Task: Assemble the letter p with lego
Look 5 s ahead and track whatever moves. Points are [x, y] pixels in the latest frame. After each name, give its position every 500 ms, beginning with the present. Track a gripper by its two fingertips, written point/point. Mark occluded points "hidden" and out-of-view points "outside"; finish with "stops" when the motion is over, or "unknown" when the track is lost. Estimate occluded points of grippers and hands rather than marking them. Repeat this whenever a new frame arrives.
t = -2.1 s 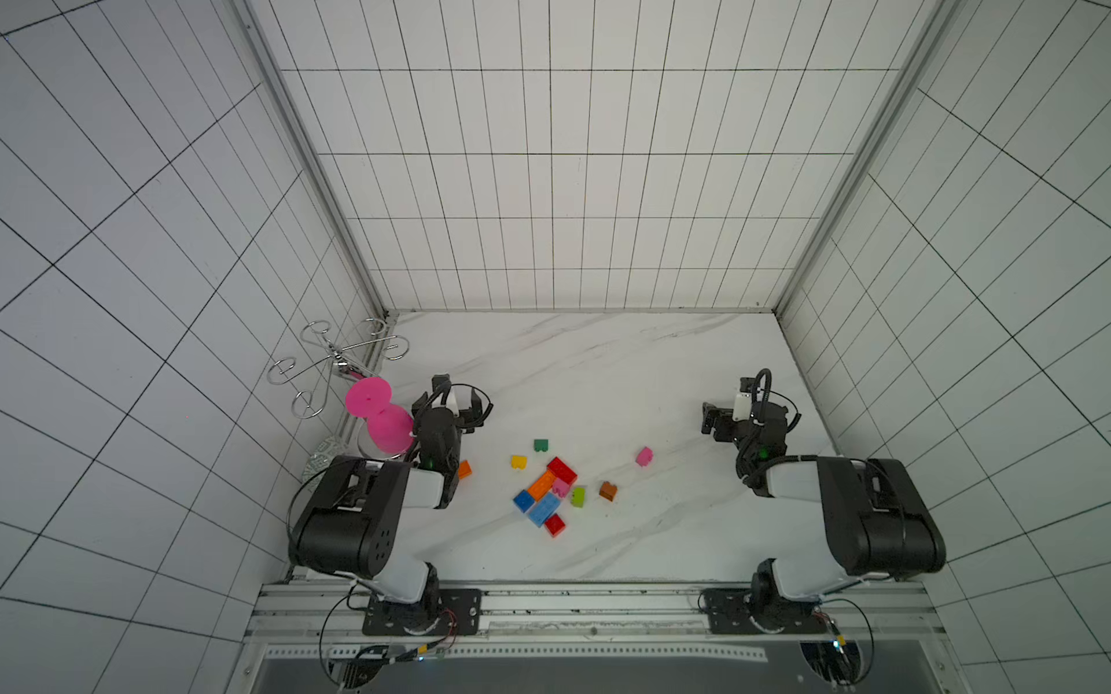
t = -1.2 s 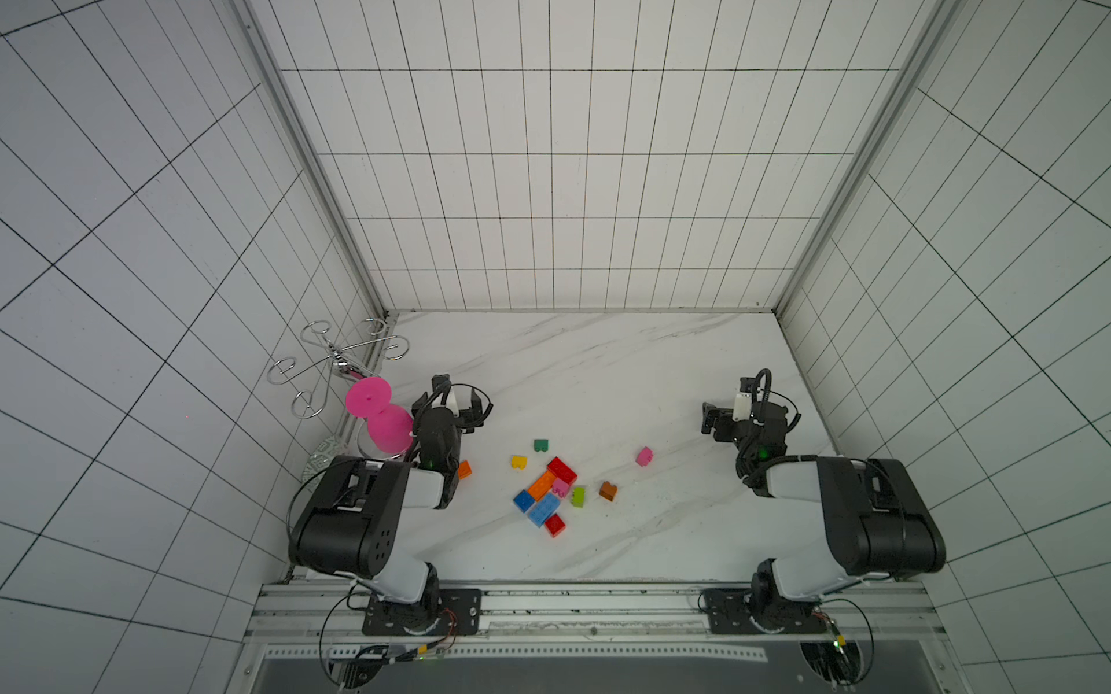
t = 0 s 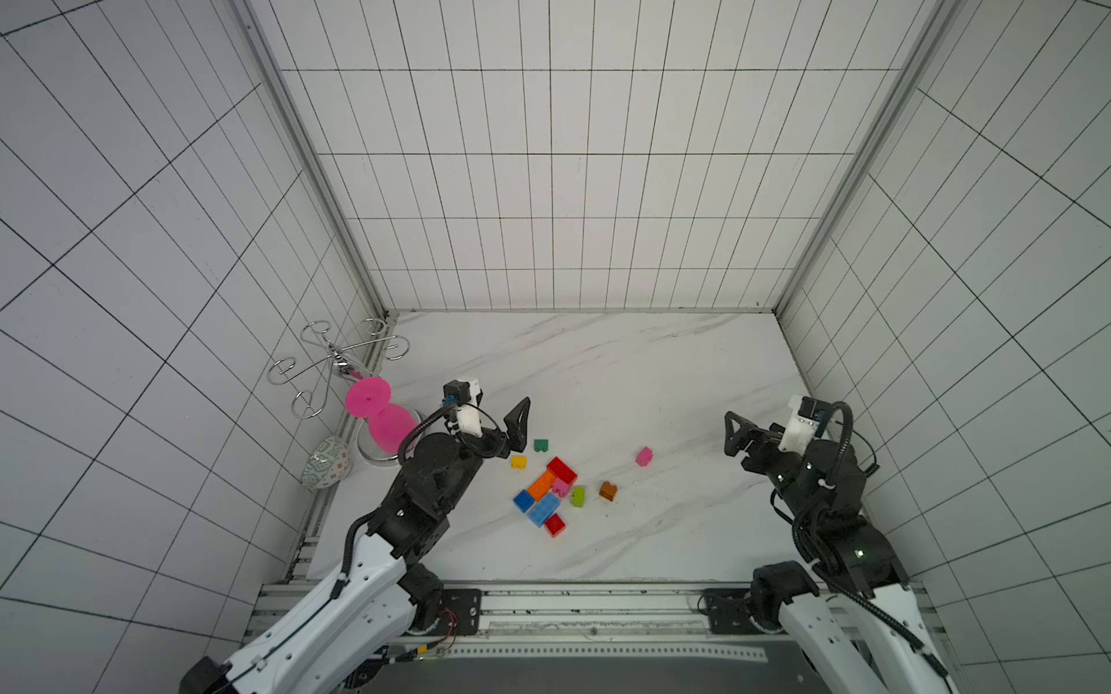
long orange lego brick: [542, 484] [542, 484] [542, 484] [542, 484] [542, 484] [542, 479] [576, 458] [599, 448] stops
long red lego brick: [562, 470] [562, 470] [562, 470] [562, 470] hidden [566, 472] [583, 468] stops
left gripper: [474, 390]/[528, 397] [489, 399]/[534, 405] [503, 408]/[540, 413] [503, 412]/[534, 417] [481, 409]/[510, 413] [481, 409]/[512, 413] [485, 411]/[515, 415] [498, 415]/[529, 420] [511, 419]/[540, 424] stops
right gripper: [727, 455]/[727, 411] [686, 465]/[681, 430] [645, 475]/[635, 449] [601, 485]/[588, 463] [555, 494]/[538, 472] [554, 486]/[536, 467] [584, 466]/[572, 450] [607, 455]/[598, 438] [620, 456]/[613, 436] [634, 464]/[627, 444] [635, 466]/[629, 448]

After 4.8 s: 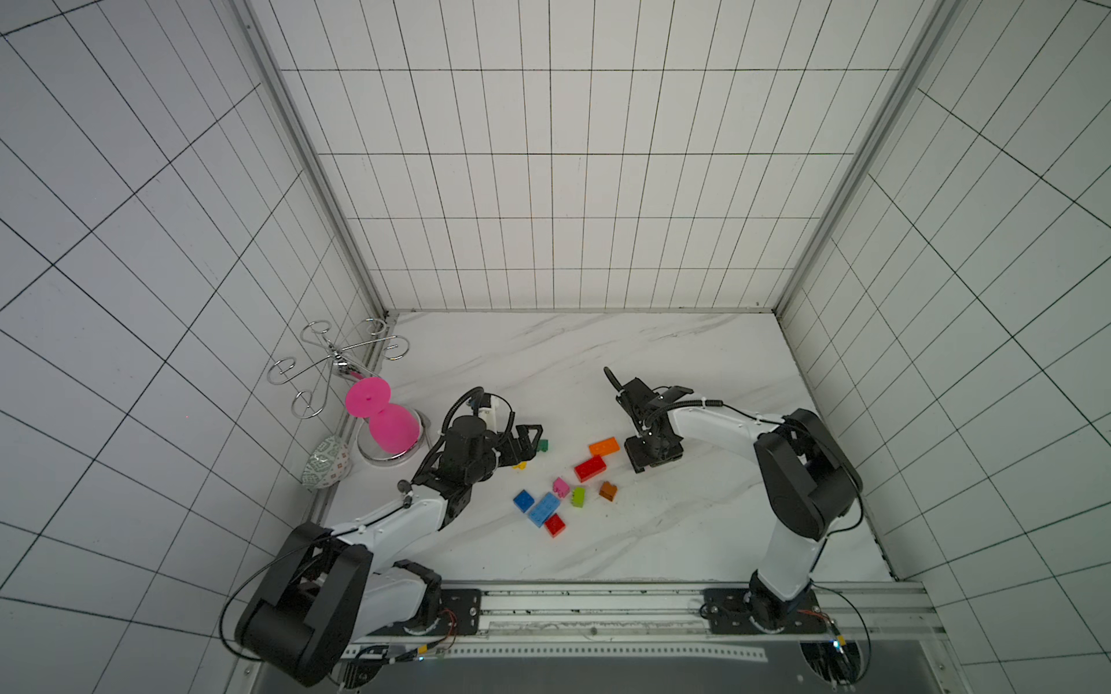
left gripper: [514, 420]/[543, 425] [515, 420]/[544, 425] [515, 420]/[545, 425] [516, 420]/[546, 425] [517, 420]/[547, 425] [517, 420]/[547, 425] [517, 420]/[547, 425] [517, 420]/[547, 425] [517, 420]/[547, 425] [522, 422]/[551, 427] [546, 430]/[569, 439]
right gripper: [637, 470]/[630, 451] [633, 460]/[627, 442] [629, 449]/[625, 434] [626, 444]/[623, 430] [625, 446]/[623, 432] [624, 437]/[628, 426] [624, 429]/[634, 419] [624, 424]/[637, 415] [626, 426]/[639, 417] [629, 434]/[639, 424] [630, 446]/[629, 433]

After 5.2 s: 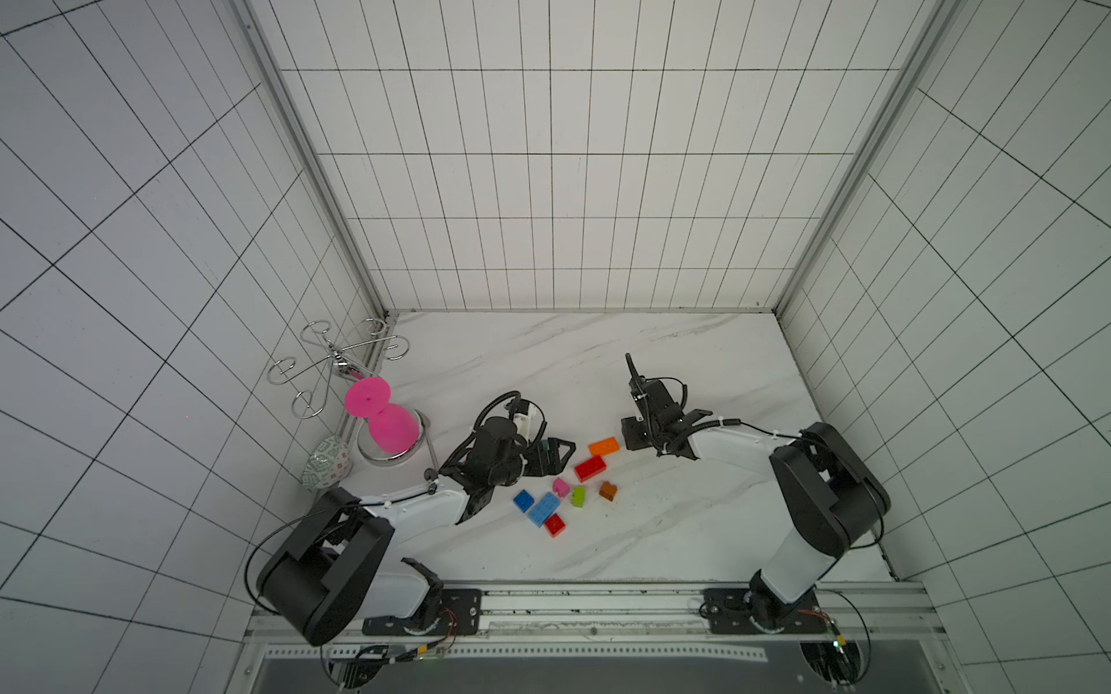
left gripper: [555, 434]/[576, 444] [571, 439]/[592, 453] [593, 441]/[611, 457] [601, 434]/[620, 449] [605, 423]/[624, 438] [575, 406]/[596, 416] [560, 404]/[583, 411] [549, 405]/[573, 411] [540, 406]/[566, 411] stops
right gripper: [630, 451]/[625, 437] [632, 446]/[628, 432] [629, 445]/[625, 431] [634, 437]/[631, 423] [648, 432]/[644, 418] [632, 442]/[627, 428] [625, 444]/[619, 431] stops

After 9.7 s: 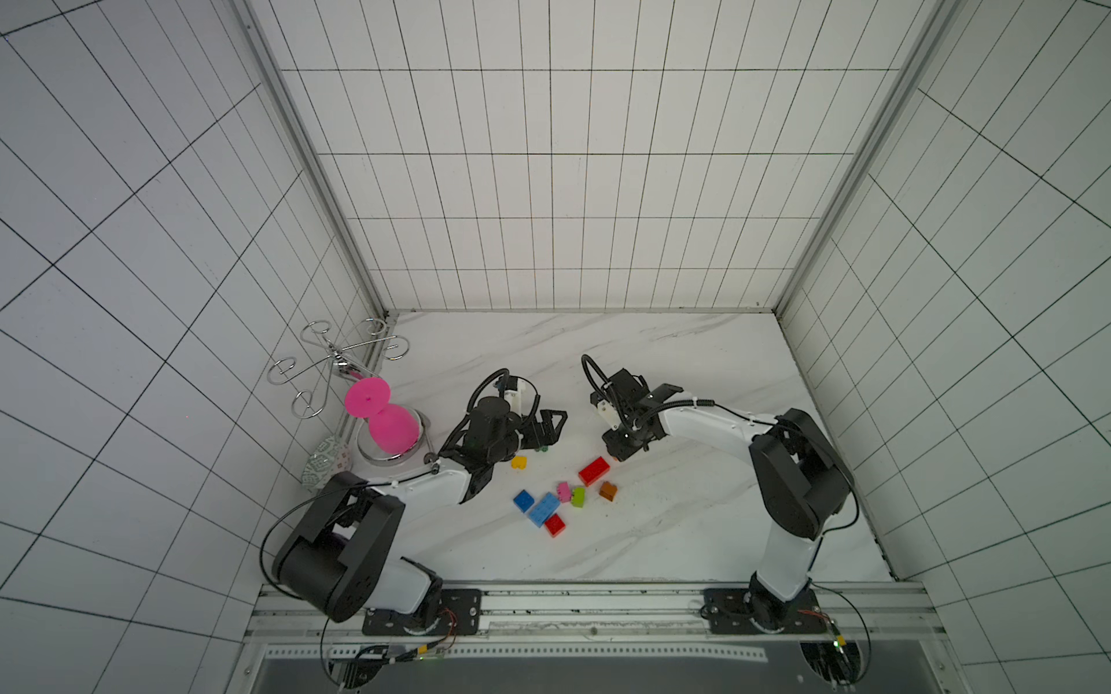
small dark green lego brick: [542, 446] [542, 446] [542, 446] hidden hidden hidden hidden hidden hidden hidden [602, 448]
left gripper: [542, 408]/[568, 413] [543, 409]/[569, 415] [543, 409]/[569, 415] [541, 429]/[568, 435] [538, 449]/[566, 455] [534, 450]/[561, 456] [532, 451]/[557, 456] [536, 448]/[552, 455] [546, 449]/[560, 456] [590, 439]/[601, 448] [599, 441]/[609, 449]
right gripper: [621, 460]/[611, 448] [625, 462]/[611, 448] [632, 449]/[618, 434] [648, 441]/[633, 427] [665, 432]/[647, 420] [663, 433]/[646, 422] [661, 434]/[644, 423] [661, 434]/[644, 423] [660, 432]/[641, 420] [644, 429]/[625, 416] [616, 439]/[601, 430]

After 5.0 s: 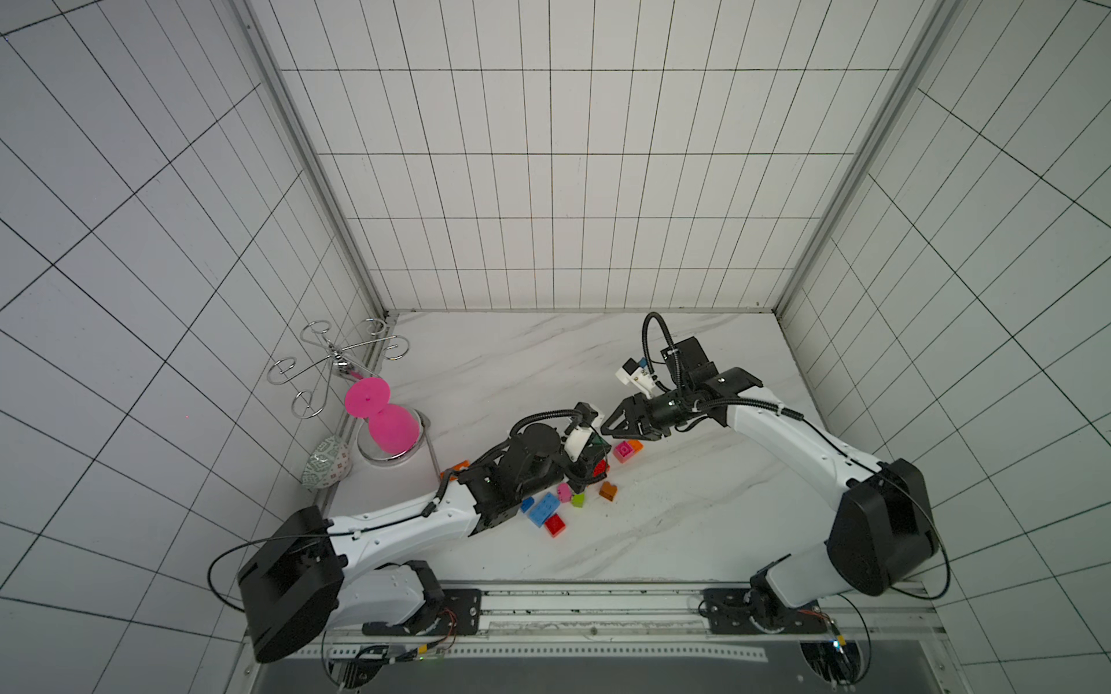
small dark green lego brick: [602, 448] hidden hidden [644, 429] [650, 437] [647, 453] [642, 441] hidden hidden hidden hidden
left gripper: [599, 441]/[609, 449] [600, 441]/[610, 450] [592, 434]/[606, 441] [574, 424]/[595, 427] stops
right gripper: [616, 439]/[601, 430] [610, 447]/[597, 438] [620, 444]/[610, 435] [647, 434]/[638, 423] [653, 442]/[646, 429] [651, 458]/[642, 444] [647, 448]/[635, 435] [642, 453]/[630, 439] stops

